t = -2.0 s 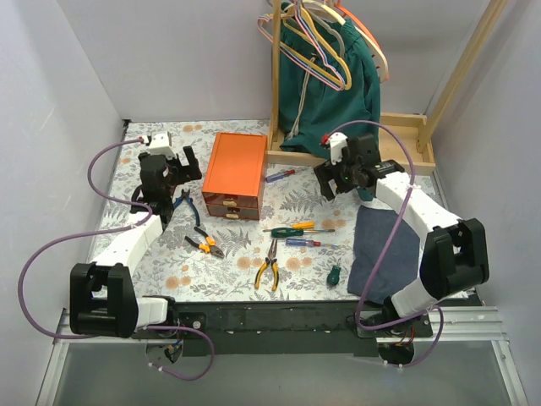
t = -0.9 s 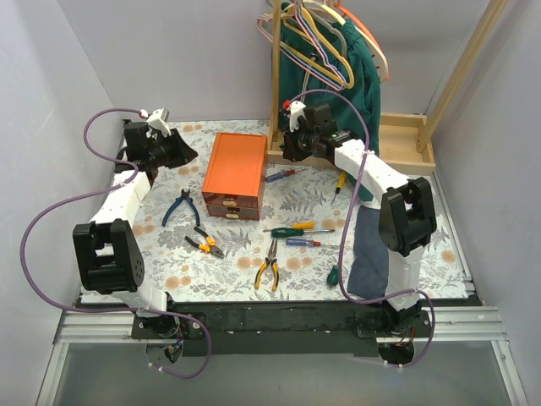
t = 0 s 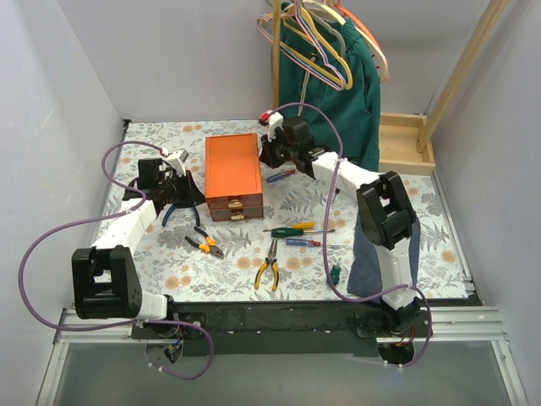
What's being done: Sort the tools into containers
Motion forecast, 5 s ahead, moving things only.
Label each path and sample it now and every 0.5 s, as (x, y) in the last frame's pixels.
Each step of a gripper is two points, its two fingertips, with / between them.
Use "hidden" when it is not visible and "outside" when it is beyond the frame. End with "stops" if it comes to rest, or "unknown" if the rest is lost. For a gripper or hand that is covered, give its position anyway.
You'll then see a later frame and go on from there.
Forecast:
clear drawer with gold handle: (234, 191) (233, 191) (233, 189) (233, 189) (233, 189) (233, 189) (233, 189) (245, 211) stops
robot's left gripper: (205, 199)/(207, 199) (210, 203)/(211, 203) (199, 196)/(200, 197) (202, 164)/(203, 164) (208, 161)/(210, 161) (210, 170)/(211, 169) (210, 169)/(211, 169) (209, 163)/(210, 163) (154, 144)/(184, 142) (156, 183)/(185, 182) (157, 189)/(186, 186)
robot's right gripper: (260, 159)/(261, 158) (243, 143)/(246, 141) (270, 156)/(281, 139) (264, 211)/(260, 190) (251, 224)/(245, 204) (248, 214)/(243, 193) (247, 215)/(243, 197) (265, 239)/(259, 221) (273, 230)/(268, 209) (308, 213)/(310, 194) (295, 238)/(292, 223)

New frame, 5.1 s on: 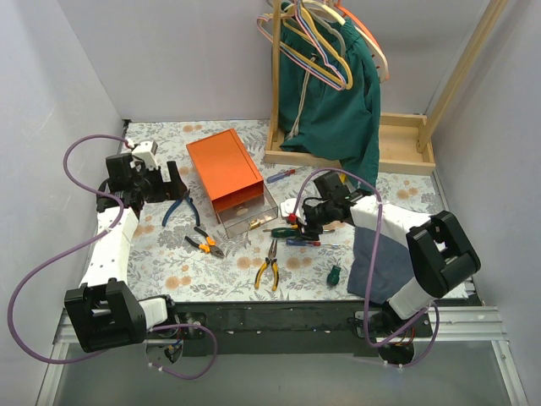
blue-handled cutting pliers: (182, 206) (182, 206) (179, 207) (178, 205) (200, 183) (209, 162) (217, 158) (222, 158) (220, 154) (241, 160) (245, 193)
robot's left gripper: (158, 190)/(186, 187) (160, 222)/(182, 225) (169, 206)/(172, 207) (161, 200)/(165, 201) (197, 187)/(200, 188) (203, 164)/(205, 164) (212, 163)/(214, 163) (215, 164)/(217, 164) (214, 160)/(216, 159) (232, 161)/(235, 161) (238, 197)/(241, 198)
robot's right gripper: (294, 239)/(292, 224) (294, 236)/(292, 221) (298, 234)/(297, 218) (298, 227)/(299, 211) (288, 206)/(290, 189) (266, 223)/(261, 203) (263, 231)/(257, 213) (263, 238)/(256, 221) (270, 242)/(263, 223) (271, 194)/(274, 169) (303, 181)/(315, 159)

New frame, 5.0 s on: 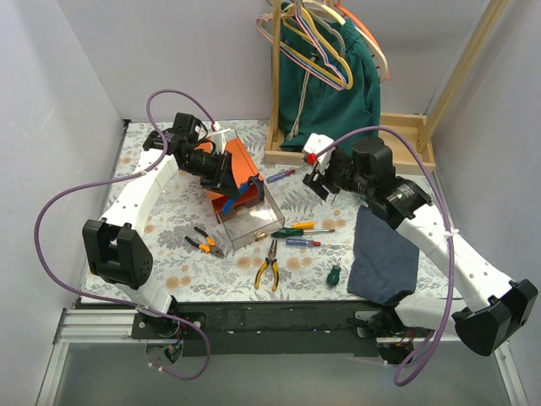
blue-handled cutting pliers: (245, 192) (248, 206) (250, 203) (251, 214) (255, 214) stops
orange and black combination pliers: (205, 244) (205, 244) (205, 244) (205, 244) (205, 244) (205, 244) (205, 244) (205, 244) (205, 244) (207, 244) (217, 224)
robot's left gripper: (238, 196)/(240, 196) (239, 209)/(241, 209) (240, 205)/(243, 205) (239, 186)/(255, 190) (223, 159)/(238, 161) (223, 164)/(231, 164) (168, 160)/(185, 164) (179, 241)/(184, 258) (202, 245)/(203, 261) (196, 261)/(196, 264) (213, 223)/(215, 227)
robot's right gripper: (303, 180)/(315, 158) (306, 183)/(318, 162) (306, 184)/(318, 163) (305, 186)/(317, 165) (311, 233)/(317, 212) (317, 249)/(321, 229) (311, 230)/(319, 210) (306, 227)/(315, 209) (311, 223)/(321, 206) (311, 220)/(322, 203) (309, 216)/(320, 200)

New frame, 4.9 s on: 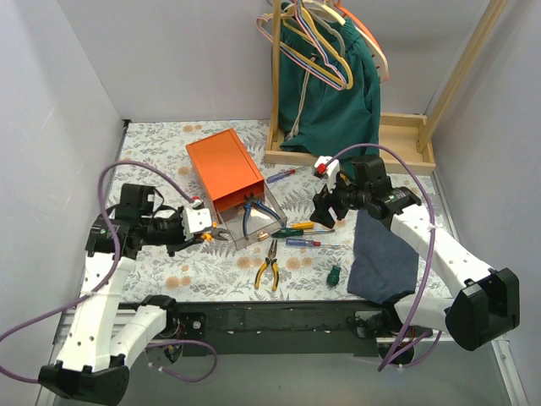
orange and black combination pliers: (208, 234) (242, 196) (253, 200) (251, 205) (247, 207) stops
robot's left gripper: (203, 236)/(204, 240) (239, 202)/(241, 205) (251, 207)/(253, 209) (249, 210)/(251, 212) (258, 178)/(272, 188) (234, 141)/(257, 152) (166, 137)/(196, 139) (160, 146)/(190, 146) (164, 153)/(193, 154) (171, 162)/(199, 164) (178, 161)/(206, 163)
robot's right gripper: (310, 217)/(320, 200) (310, 213)/(322, 197) (323, 209)/(337, 193) (326, 213)/(340, 197) (330, 210)/(345, 198) (297, 268)/(307, 253) (280, 280)/(295, 265) (263, 290)/(269, 281) (266, 291)/(272, 283) (273, 285)/(278, 276) (288, 274)/(299, 257)

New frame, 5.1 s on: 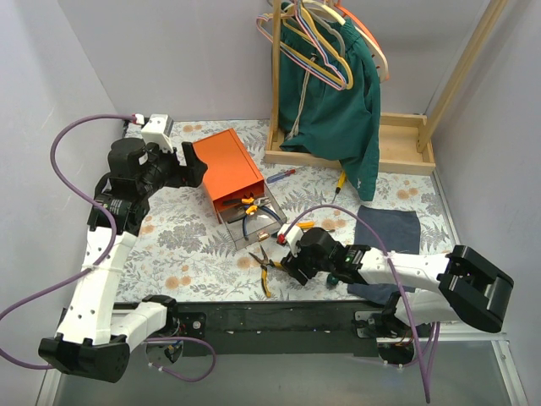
clear drawer with gold handle: (252, 219) (252, 219) (252, 219) (252, 219) (252, 219) (252, 219) (252, 219) (252, 219) (252, 219) (245, 207) (234, 190)
blue-handled cutting pliers: (257, 217) (257, 217) (257, 217) (257, 217) (257, 217) (257, 217) (257, 217) (257, 217) (257, 217) (248, 203) hidden
orange and black combination pliers: (247, 207) (247, 207) (247, 207) (247, 207) (247, 207) (247, 207) (247, 207) (247, 207) (247, 207) (238, 194) hidden
yellow needle-nose pliers: (270, 271) (268, 277) (253, 276) (241, 239) (253, 215) (250, 211) (244, 202) (243, 201) (243, 201) (236, 189) hidden
robot's left gripper: (179, 162)/(206, 164) (180, 163)/(207, 165) (175, 157)/(204, 159) (163, 136)/(194, 140) (160, 137)/(191, 140) (160, 137)/(191, 140) (198, 155)/(208, 156) (219, 162)/(221, 162) stops
robot's right gripper: (289, 273)/(299, 257) (291, 270)/(291, 270) (275, 269)/(275, 269) (264, 220)/(264, 220) (274, 209)/(274, 209) (271, 200)/(271, 200) (264, 192)/(270, 184) (290, 224)/(290, 222) (278, 239)/(278, 239) (257, 214)/(257, 214) (244, 195)/(245, 191)

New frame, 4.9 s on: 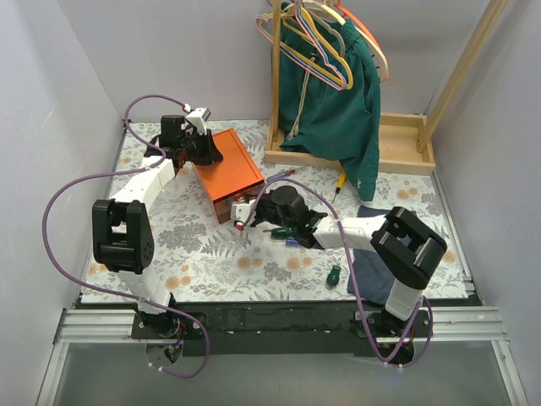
clear drawer with gold handle: (236, 200) (236, 200) (236, 200) (236, 200) (236, 201) (246, 220) (250, 227) stops
long green-handled screwdriver: (298, 232) (298, 232) (298, 232) (298, 232) (298, 232) hidden hidden (299, 236) (299, 235) (307, 228) (270, 213)
blue and red screwdriver: (309, 244) (309, 244) (309, 244) (309, 244) (309, 244) (310, 244) (310, 244) (310, 244) (309, 244) (314, 251) (317, 256)
robot's left gripper: (221, 159)/(223, 159) (221, 158)/(223, 159) (221, 159)/(223, 159) (221, 160)/(222, 160) (221, 159)/(222, 160) (222, 151)/(224, 151) (223, 147)/(225, 147) (210, 141)/(220, 143) (202, 154)/(213, 156) stops
robot's right gripper: (245, 195)/(245, 195) (247, 204)/(249, 192) (250, 236)/(246, 219) (248, 223)/(246, 207) (249, 221)/(247, 209) (260, 246)/(257, 234) (272, 249)/(269, 235) (300, 230)/(299, 218) (298, 243)/(295, 235) (307, 238)/(307, 237) (267, 208)/(266, 204)

